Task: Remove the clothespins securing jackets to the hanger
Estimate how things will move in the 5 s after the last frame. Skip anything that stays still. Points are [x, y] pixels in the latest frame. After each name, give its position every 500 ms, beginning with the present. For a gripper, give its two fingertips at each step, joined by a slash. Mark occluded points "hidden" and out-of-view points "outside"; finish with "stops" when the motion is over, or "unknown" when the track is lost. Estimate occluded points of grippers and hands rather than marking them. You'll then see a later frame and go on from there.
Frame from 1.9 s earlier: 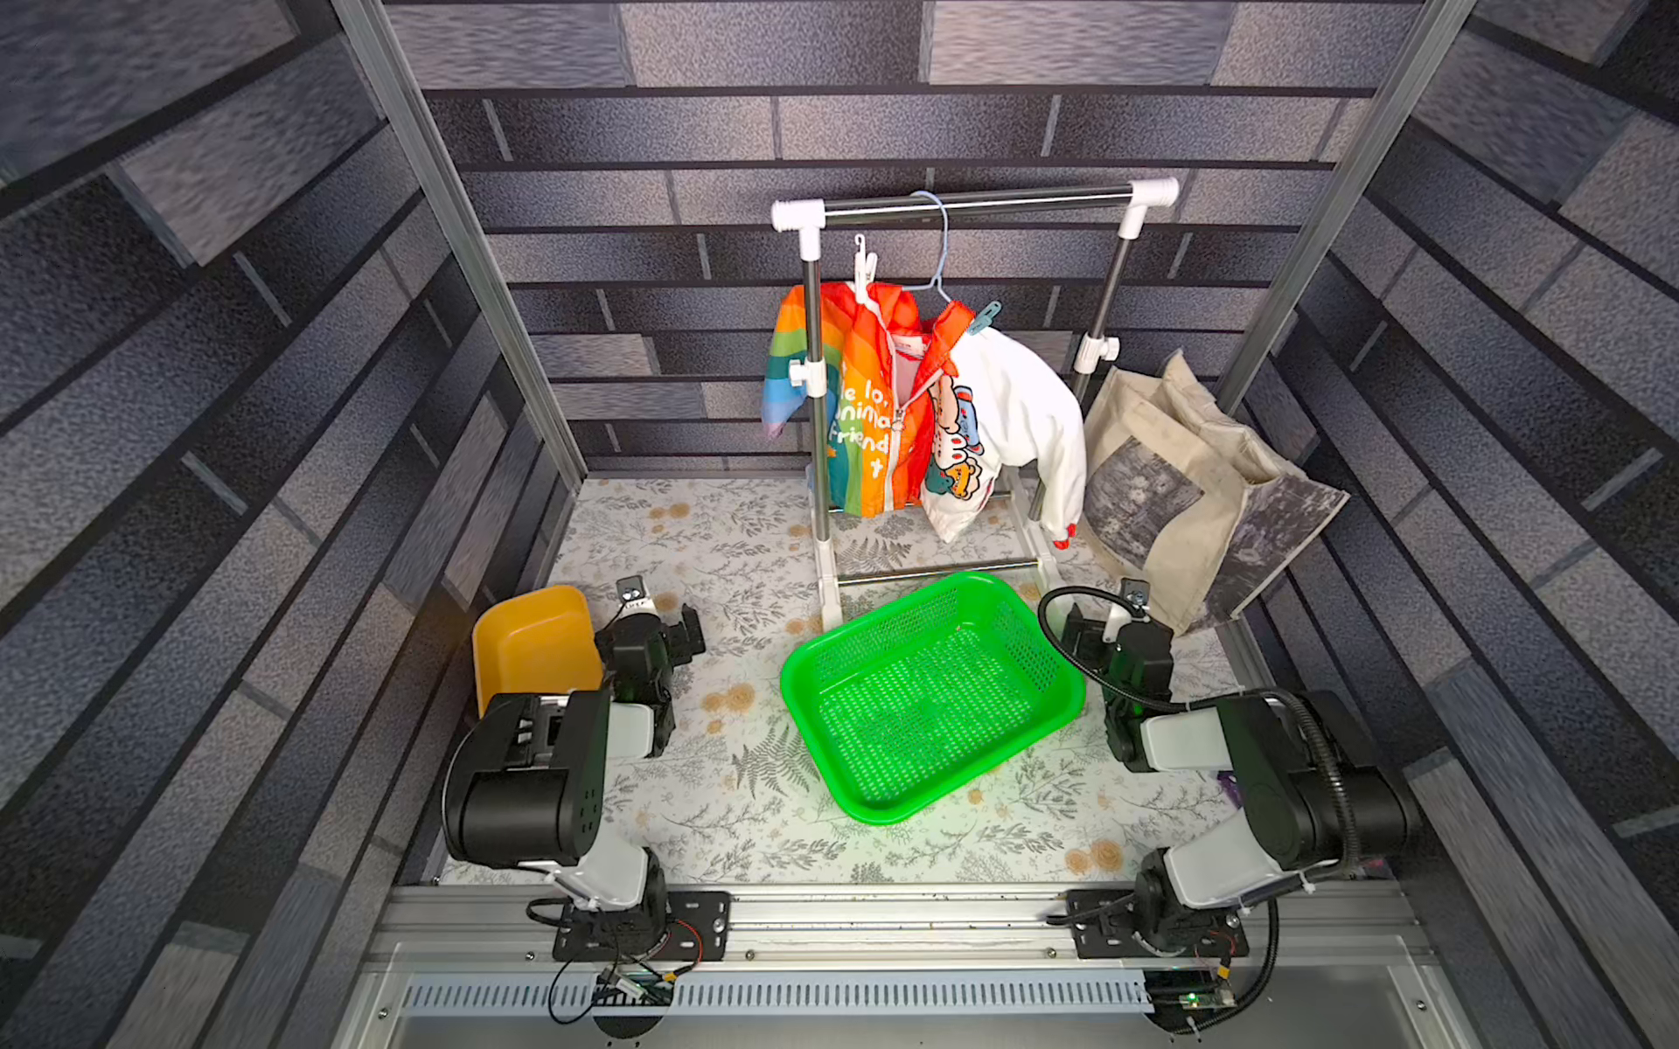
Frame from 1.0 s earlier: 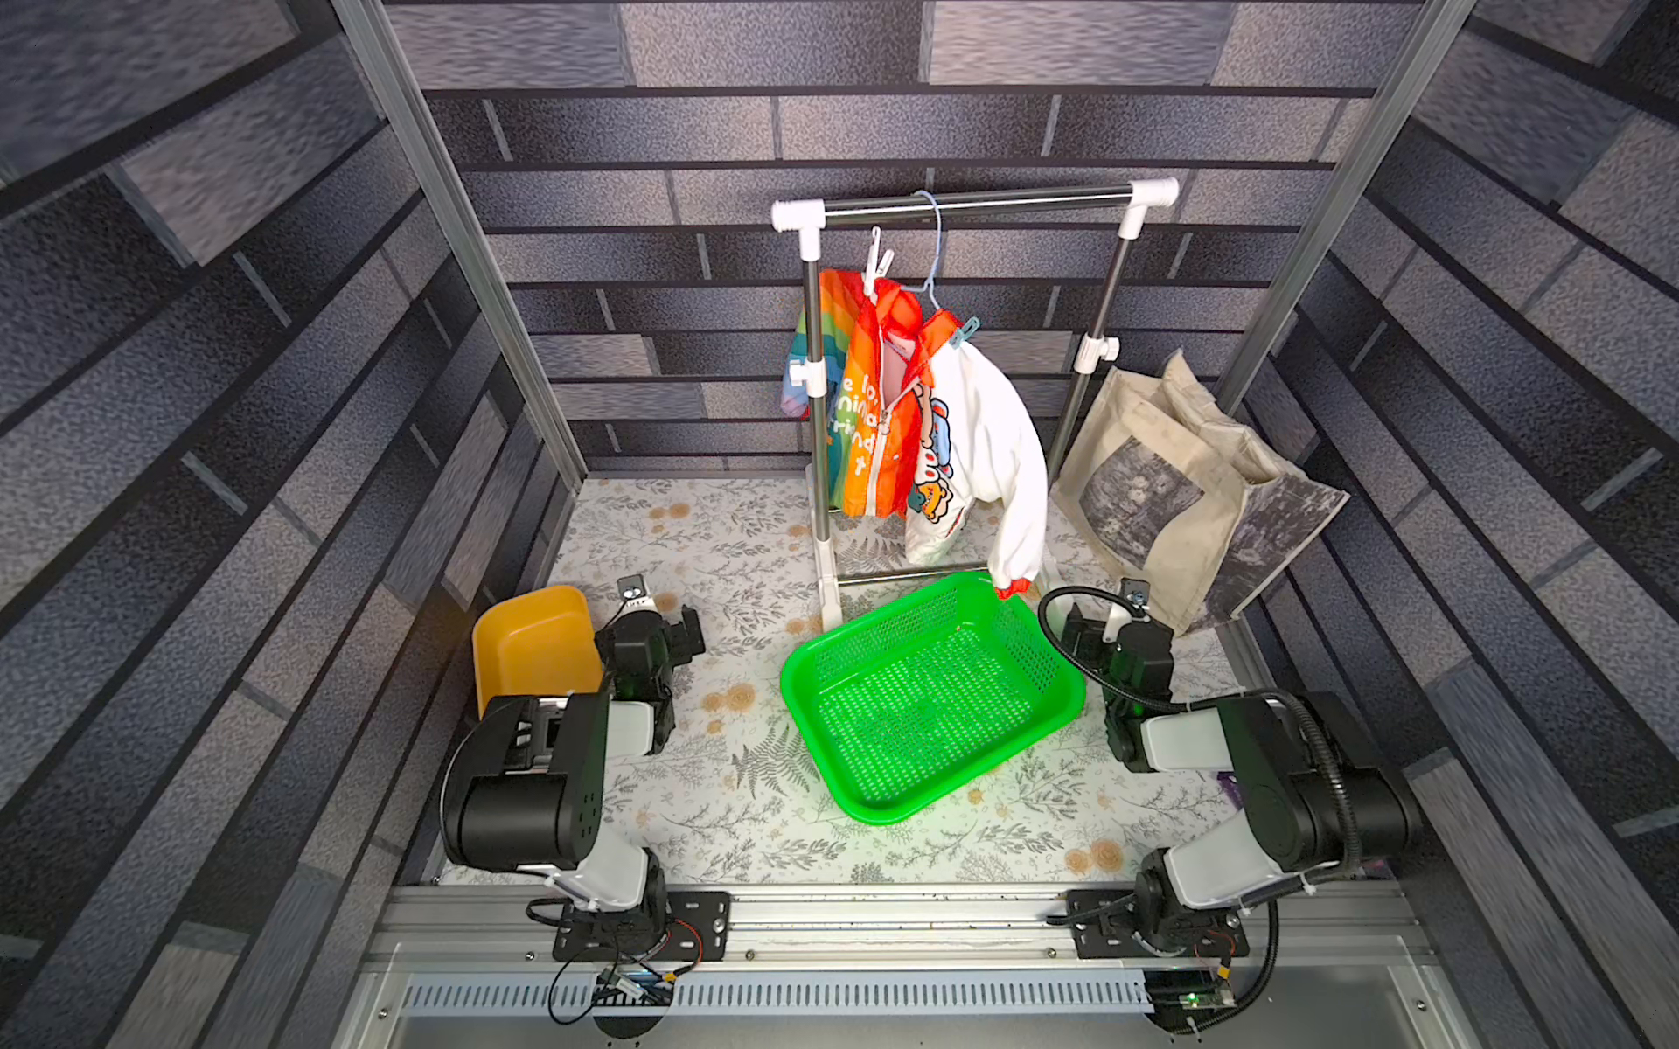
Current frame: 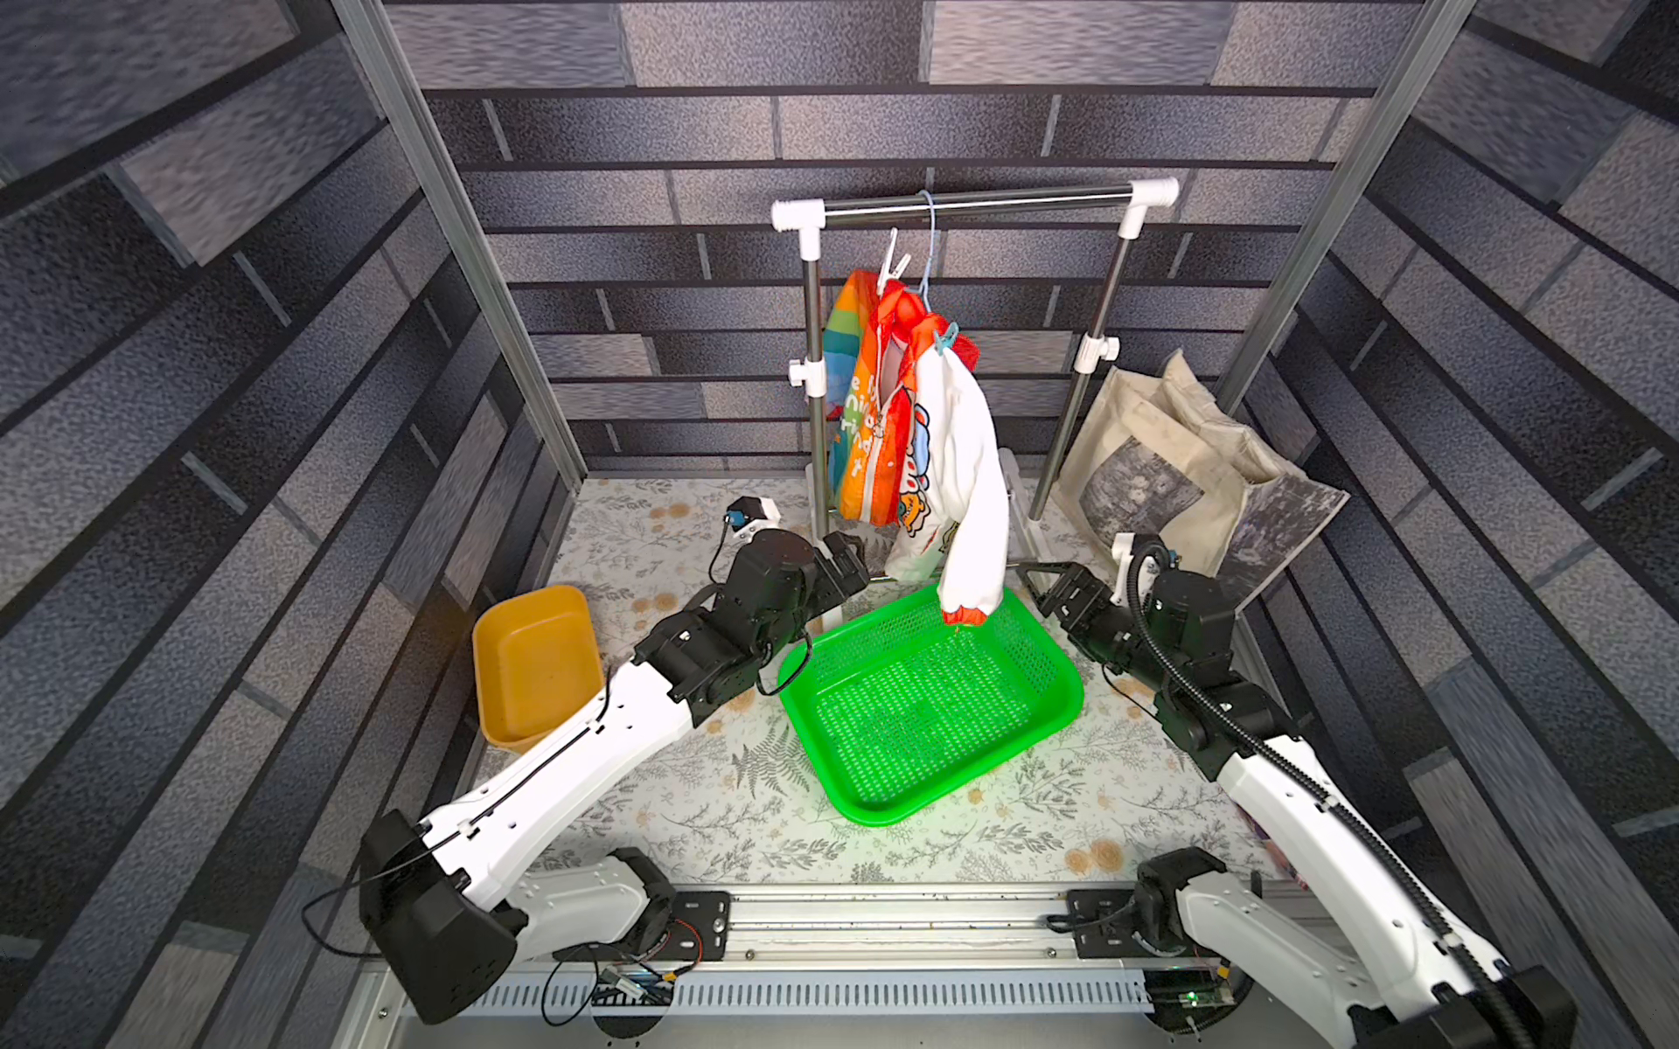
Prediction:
rainbow and white jacket: [918, 433] [915, 430] [913, 432] [911, 427] [907, 419] [902, 408] [940, 383] [993, 488] [1028, 578] [1019, 592] [1001, 585]
light blue wire hanger: [921, 286] [921, 286] [921, 286] [919, 284] [918, 281] [920, 272] [966, 240] [1001, 344] [1013, 436] [986, 450] [974, 439]
white clothespin: [892, 262] [900, 257] [904, 259] [907, 256] [908, 249] [901, 245] [944, 200] [972, 304] [971, 396] hidden hidden
teal clothespin: [950, 336] [939, 341] [935, 341] [928, 341] [926, 341] [931, 337] [978, 313] [1029, 405] [1058, 494] [1030, 508] [1017, 493]
robot's left gripper: [801, 577]/[859, 544] [784, 555]/[835, 516] [779, 510]/[836, 485] [778, 510]/[837, 490] [770, 524]/[830, 505] [762, 536]/[824, 519] [761, 535]/[828, 520] [779, 500]/[842, 485] [921, 484]/[985, 481] [955, 416]/[1037, 441] [949, 389]/[1020, 422]
robot's right gripper: [1020, 567]/[1052, 599] [1004, 499]/[1041, 521] [1015, 355]/[1060, 355] [932, 369]/[960, 365] [917, 392]/[943, 387] [927, 380]/[929, 380] [962, 358]/[964, 357] [1019, 451]/[1022, 451] [1051, 548]/[1053, 547] [1024, 566]/[1026, 565] [1007, 558]/[1009, 557]

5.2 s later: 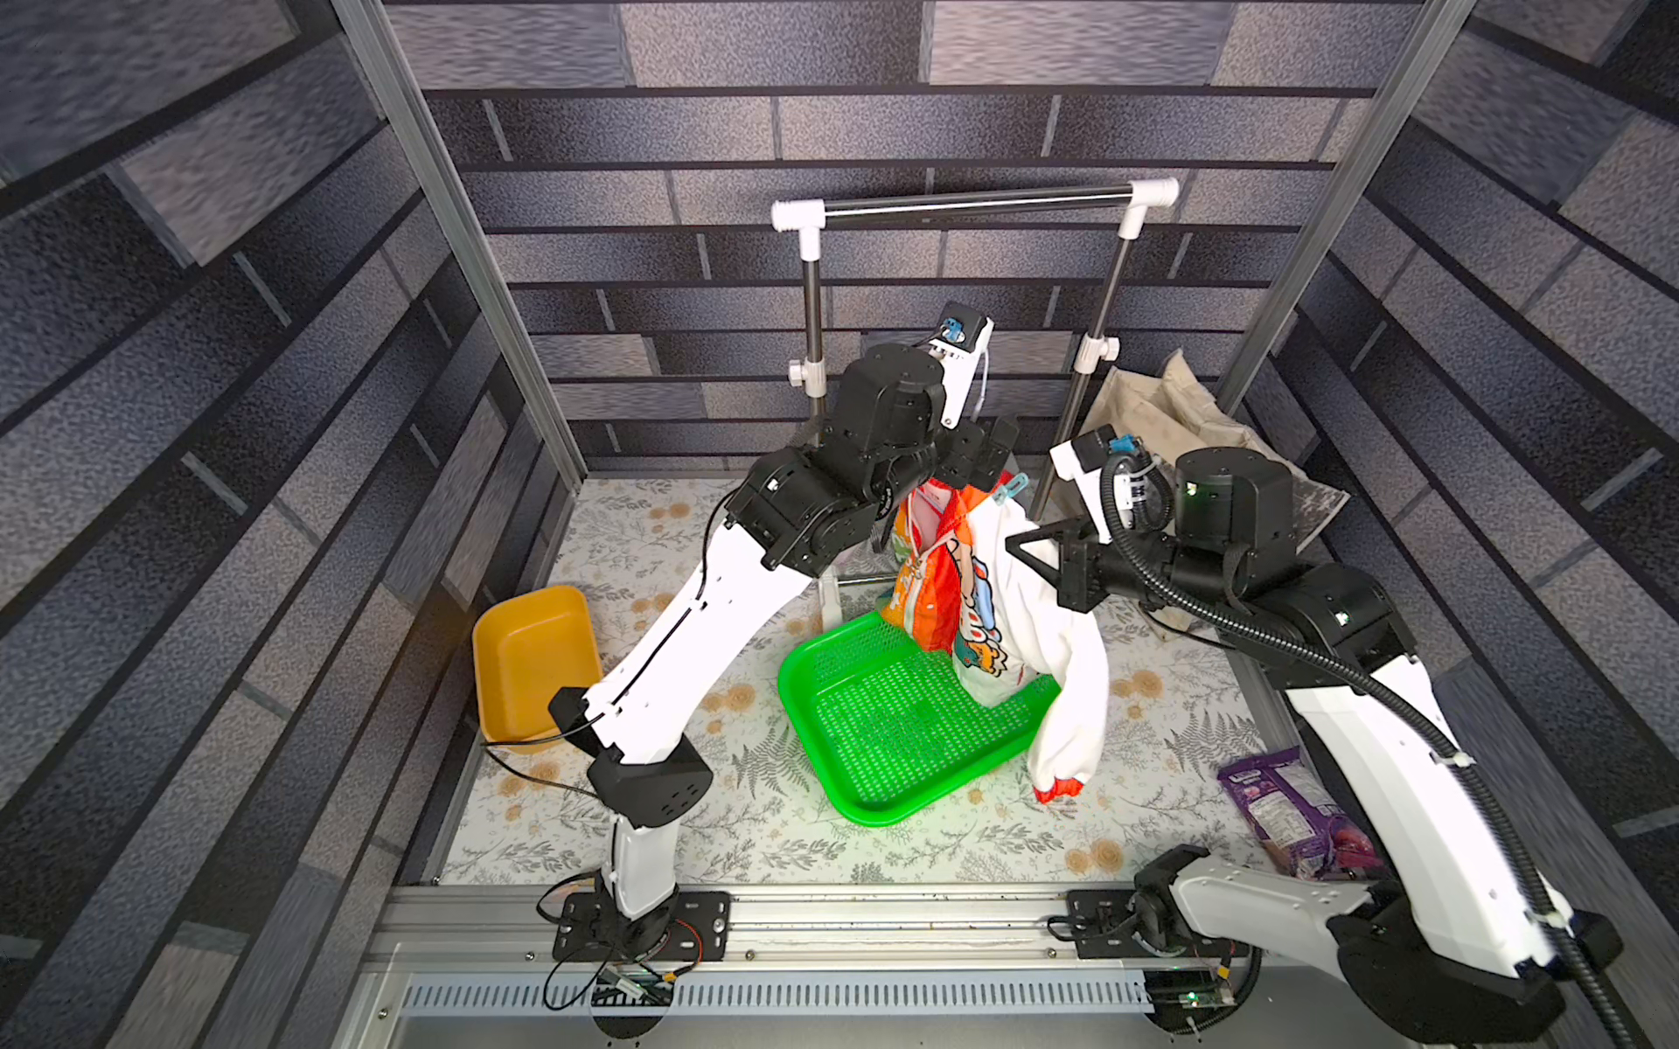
rainbow and white jacket: [994, 582] [968, 554] [942, 543] [944, 588] [934, 616] stops
light blue wire hanger: [971, 435] [965, 426] [923, 456] [874, 532] [843, 584] [826, 607] [821, 611] [821, 611] [833, 588] [861, 554] [868, 544]
white clothespin: hidden [924, 378] [876, 380] [832, 470] [790, 532] [775, 557] [779, 564] [779, 564] [729, 556] [589, 597] [540, 661]
robot's left gripper: [930, 382]/[1013, 421] [825, 434]/[911, 443] [796, 480]/[866, 448] [695, 525]/[740, 464] [718, 577]/[756, 520] [746, 588]/[778, 538] [763, 580]/[787, 549] [768, 573]/[780, 558] [754, 562]/[764, 550] [571, 606]/[581, 590] [488, 663]/[539, 608]
robot's right gripper: [1006, 543]/[1008, 542] [1006, 515]/[1008, 513] [973, 519]/[975, 517] [962, 579]/[964, 577] [929, 615]/[930, 613] [911, 627]/[911, 624] [907, 628]/[908, 626] [907, 627]/[907, 625] [912, 620]/[912, 618] [932, 597]/[934, 595] [937, 594]/[939, 592]

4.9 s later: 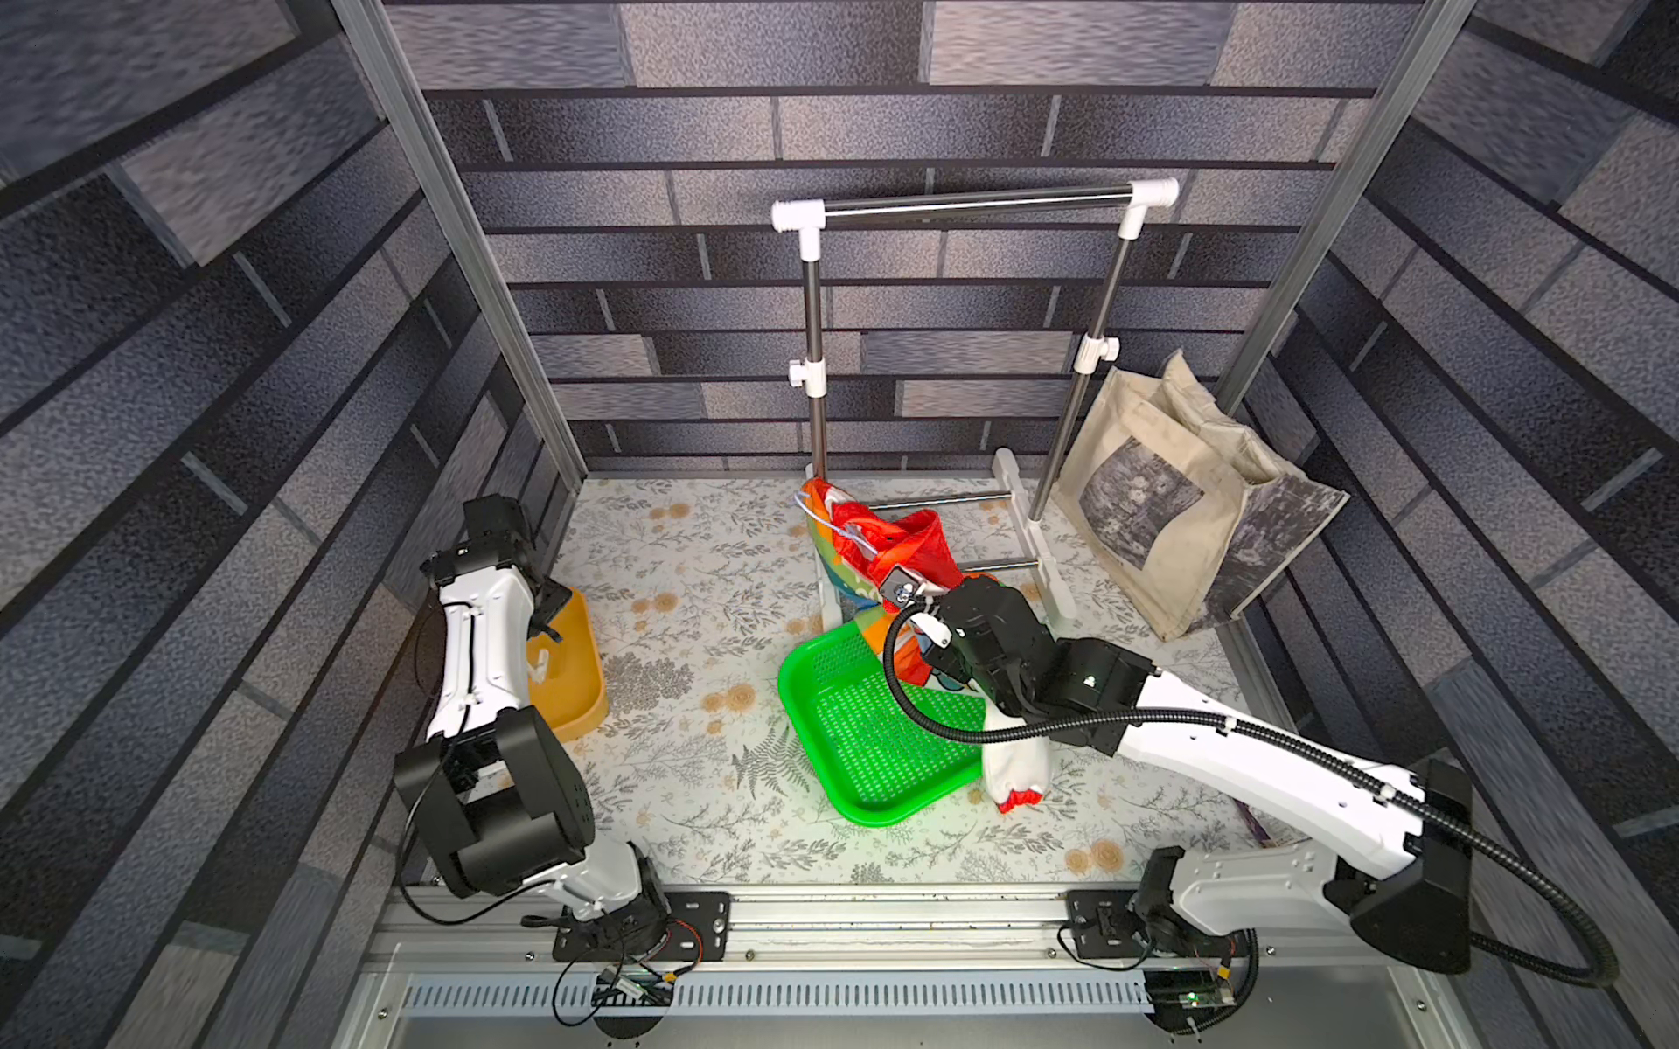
rainbow and white jacket: [929, 624] [931, 618] [931, 635] [933, 641] [937, 629] [939, 619] [939, 618] [928, 613] [868, 598] [808, 592] [847, 584]
light blue wire hanger: [866, 545] [879, 535] [885, 539] [887, 532] [890, 516] [891, 506] [889, 506] [875, 502] [808, 467] [732, 414] hidden
robot's left gripper: [495, 660]/[539, 612] [591, 570]/[645, 517] [818, 527]/[881, 504] [843, 487]/[852, 485] [865, 457]/[868, 456] [876, 454]/[879, 453] [876, 457]/[879, 457] [864, 459]/[866, 458] [781, 392]/[784, 392] [775, 373]/[779, 373] [811, 347]/[814, 347]
robot's right gripper: [936, 595]/[938, 593] [943, 582]/[944, 580] [921, 597]/[923, 596] [923, 597]/[925, 595] [918, 583]/[961, 547] [895, 558]/[935, 522] [903, 529]/[915, 519] [954, 492]/[965, 485] [1000, 579]/[1012, 574] [947, 638]/[993, 624] [973, 500]/[1024, 481]

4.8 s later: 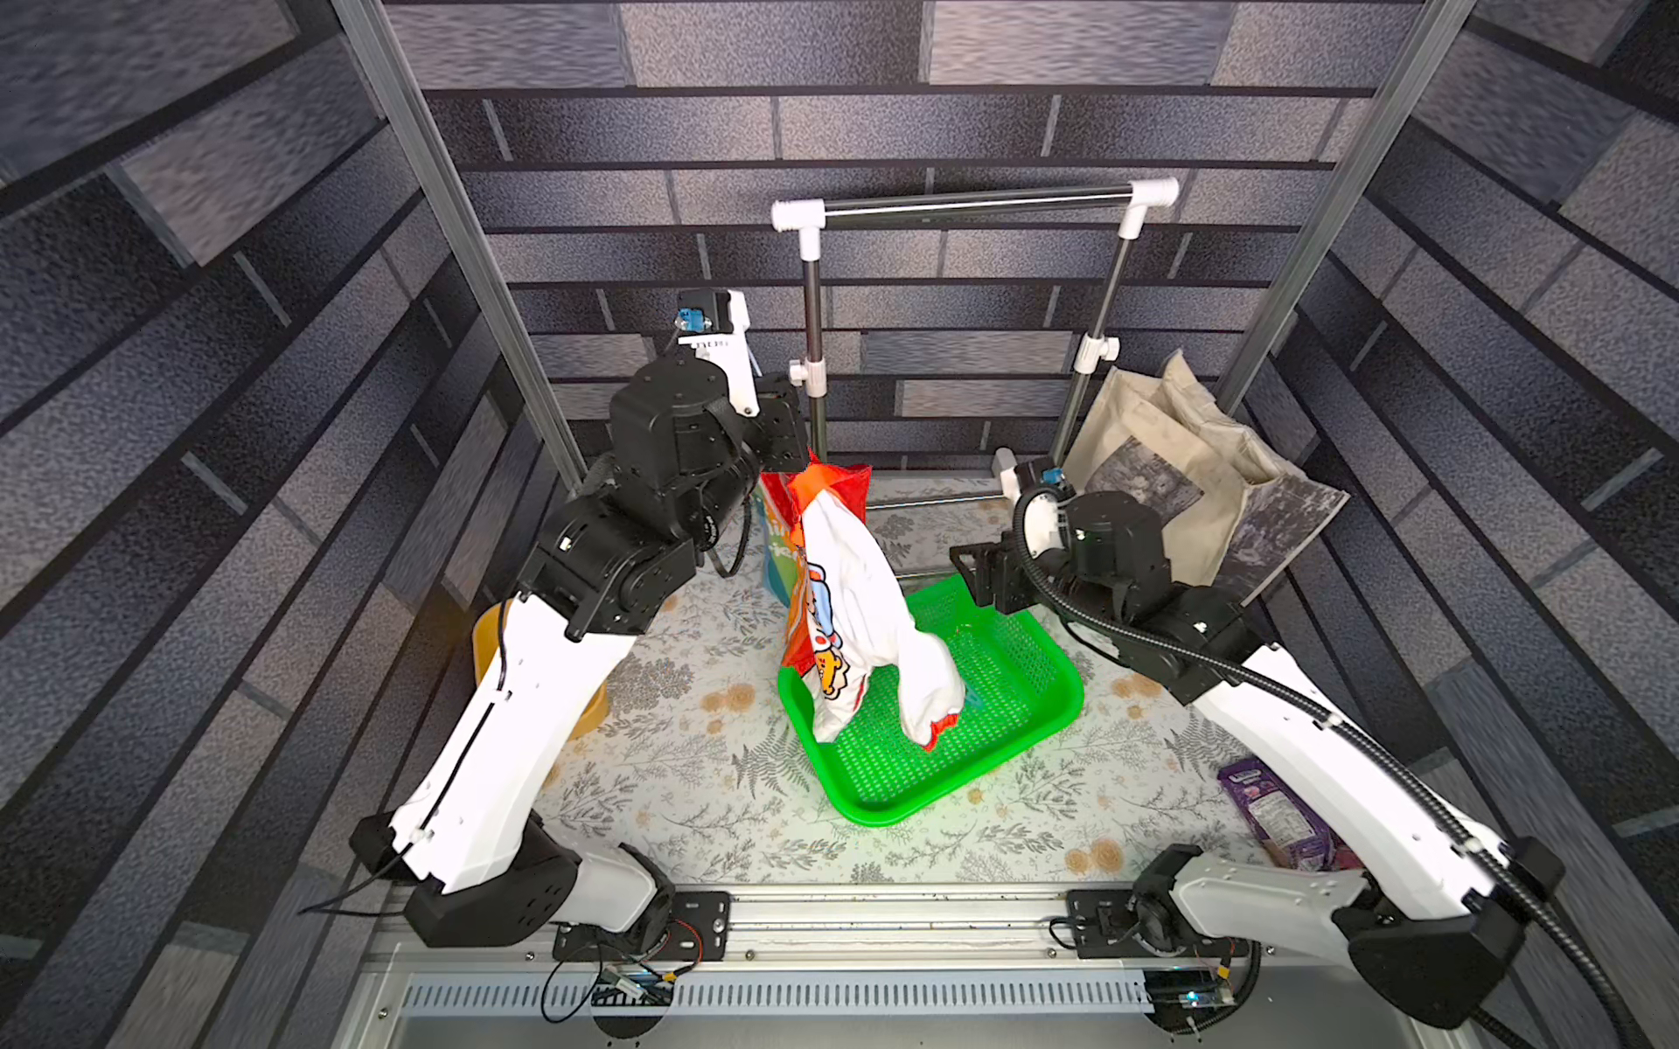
rainbow and white jacket: [842, 598] [855, 564] [790, 570] [753, 588] [781, 608] [795, 622] [792, 614] [792, 615] [830, 612] [924, 602] [840, 587]
robot's left gripper: [783, 380]/[786, 380] [831, 333]/[834, 333] [748, 380]/[752, 380] [718, 410]/[721, 411] [763, 415]/[767, 416] [768, 416]/[772, 416] [764, 414]/[768, 415] [765, 416]/[769, 416] [788, 414]/[791, 414] [933, 380]/[936, 381] [840, 378]/[844, 380]
robot's right gripper: [950, 554]/[998, 539] [964, 519]/[1012, 498] [941, 689]/[975, 671] [940, 706]/[972, 689] [943, 702]/[962, 691] [910, 661]/[940, 647] [904, 679]/[933, 667] [909, 680]/[926, 675] [935, 633]/[948, 630] [1021, 543]/[1038, 542] [963, 619]/[993, 622]

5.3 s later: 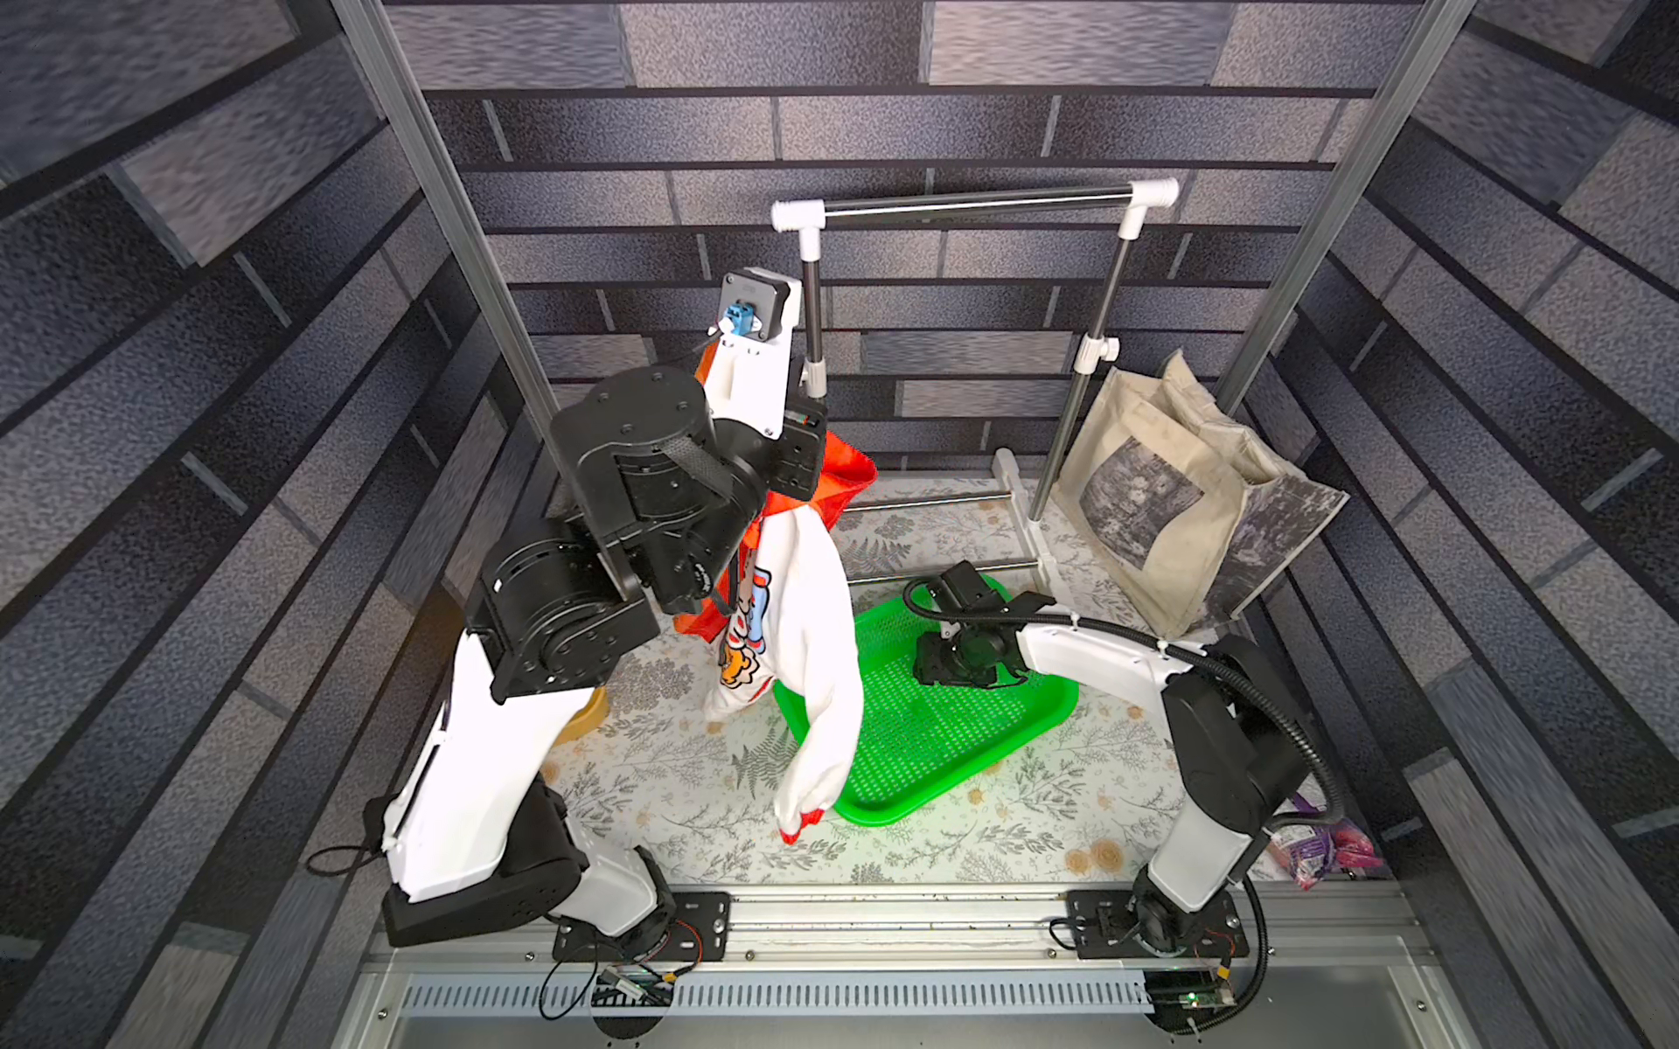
rainbow and white jacket: [774, 577] [826, 564] [795, 569] [818, 602] [860, 635] [931, 669] [921, 677] [894, 684] stops
robot's left gripper: [801, 363]/[805, 365] [814, 382]/[818, 383] [791, 382]/[795, 384] [799, 389]/[803, 390] [914, 402]/[917, 404] [924, 492]/[927, 493] [879, 541]/[881, 542] [826, 535]/[829, 535] [820, 543]/[832, 544] [812, 544]/[830, 545] [796, 536]/[821, 536]
robot's right gripper: [917, 669]/[948, 671] [921, 669]/[951, 672] [933, 670]/[948, 670] [942, 648]/[954, 647] [1088, 486]/[1106, 491] [1080, 489]/[1098, 491] [1023, 489]/[1037, 489] [996, 625]/[1020, 626] [984, 651]/[1008, 646] [963, 638]/[983, 631] [968, 651]/[985, 645]

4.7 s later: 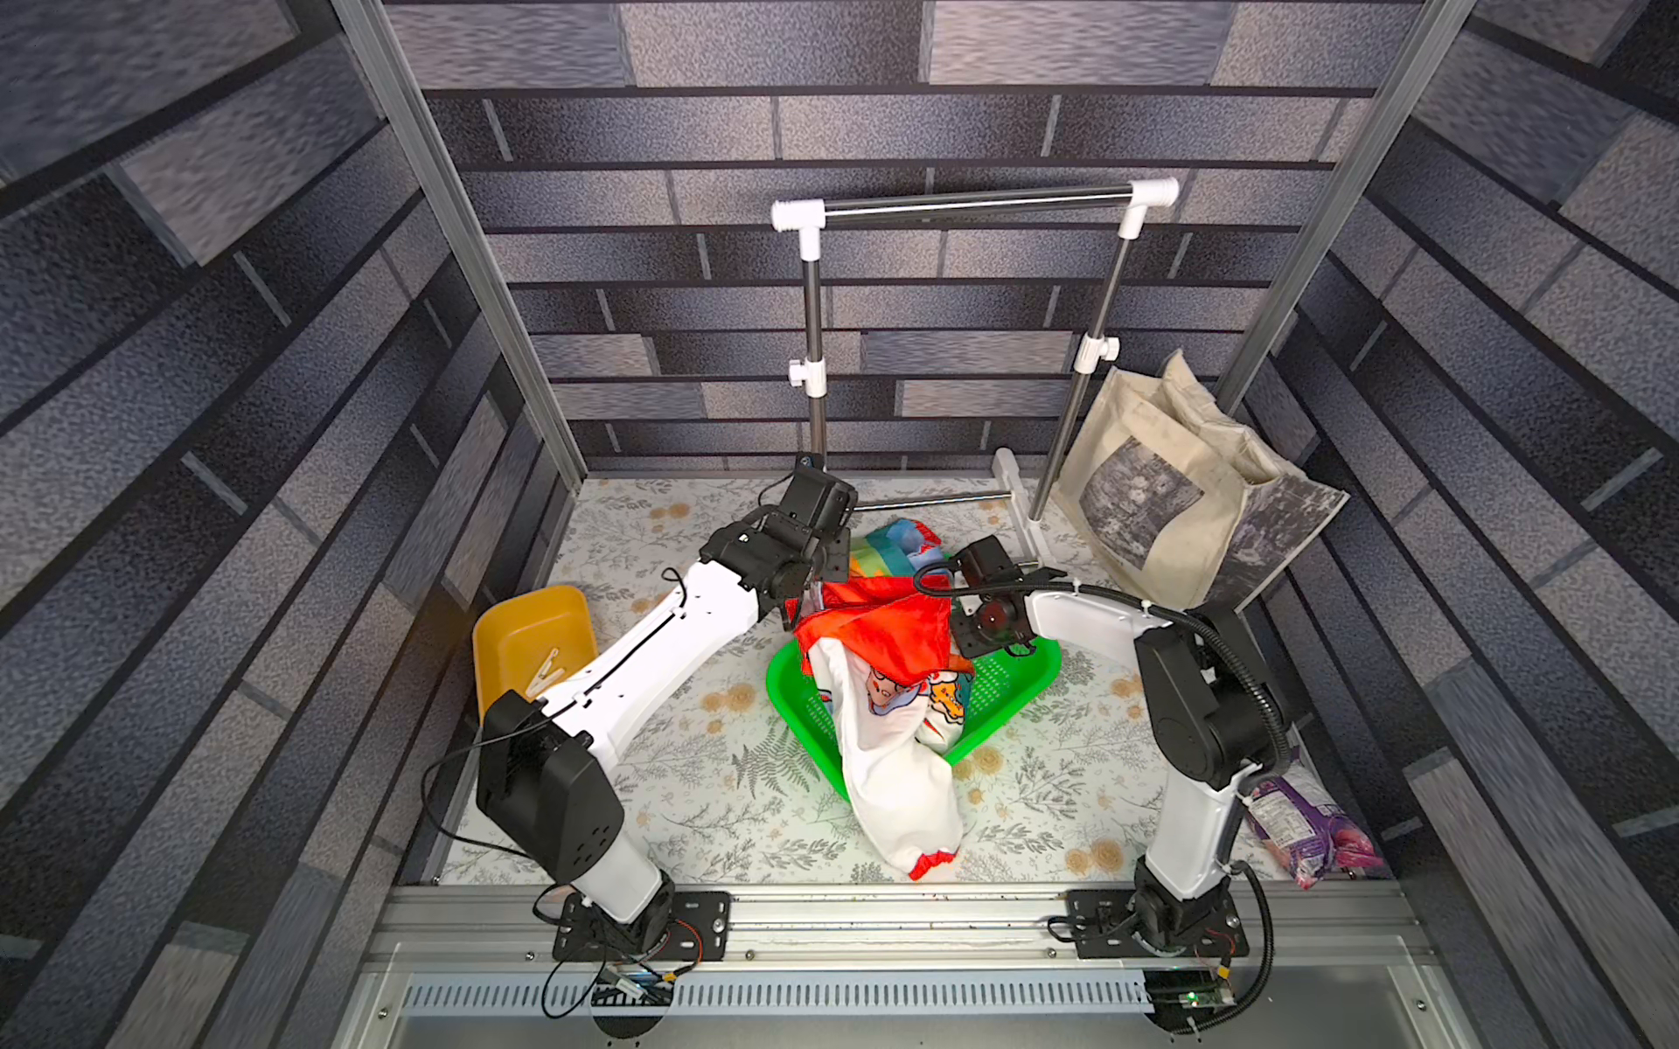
teal clothespin: hidden hidden hidden hidden [928, 504] [876, 528] hidden hidden hidden hidden hidden
robot's left gripper: [805, 543]/[829, 544] [799, 531]/[826, 531] [779, 534]/[847, 534] [713, 517]/[773, 487] [664, 535]/[724, 497] [826, 532]/[864, 496] [857, 547]/[883, 523] [868, 554]/[888, 537] [869, 560]/[893, 543] [845, 556]/[871, 533] [854, 571]/[876, 555]
robot's right gripper: [962, 642]/[982, 635] [966, 649]/[981, 644] [974, 649]/[985, 646] [974, 566]/[985, 564] [918, 523]/[928, 519] [880, 543]/[889, 535] [867, 557]/[875, 548] [867, 567]/[876, 556] stops

